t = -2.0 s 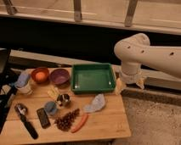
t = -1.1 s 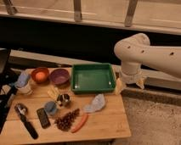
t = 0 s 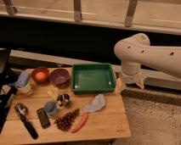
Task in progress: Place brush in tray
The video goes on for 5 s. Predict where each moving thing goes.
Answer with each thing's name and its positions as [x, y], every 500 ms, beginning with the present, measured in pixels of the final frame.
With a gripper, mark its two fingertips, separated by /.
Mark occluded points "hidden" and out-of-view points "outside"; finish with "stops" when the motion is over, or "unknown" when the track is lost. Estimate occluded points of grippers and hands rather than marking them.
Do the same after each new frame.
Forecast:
robot's right gripper: [119, 94]/[142, 89] [115, 94]/[137, 86] [90, 91]/[110, 80] [73, 94]/[95, 81] [69, 92]/[91, 79] [48, 96]/[70, 83] [32, 106]/[53, 92] [31, 108]/[52, 94] [26, 108]/[46, 95] [17, 109]/[36, 95] [16, 109]/[35, 96]

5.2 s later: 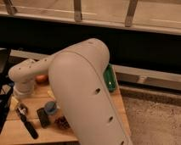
black-handled metal scoop: [26, 121] [26, 121] [26, 121] [26, 121] [26, 121] [26, 121] [27, 118] [30, 109] [37, 93] [52, 80] [66, 75]
robot's right gripper: [15, 110]/[35, 97] [12, 115]/[32, 101] [14, 119]/[34, 106] [13, 123]/[33, 110] [14, 126]/[34, 114] [20, 123]/[31, 116] [25, 120]/[26, 119] [24, 110]/[26, 109] [33, 93]/[34, 92] [53, 78]/[54, 78] [65, 75]/[66, 75]

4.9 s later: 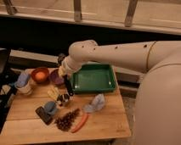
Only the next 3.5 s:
black-handled metal scoop: [66, 75] [65, 75] [74, 72] [80, 74] [86, 76] [90, 79] [94, 81] [93, 79]
robot's right gripper: [65, 75]/[66, 75] [65, 75]/[66, 75] [73, 72]/[75, 71] [84, 73]/[85, 73] [85, 75]/[86, 75] [89, 77]/[90, 78] [93, 83]/[95, 83] [88, 78]/[98, 82]

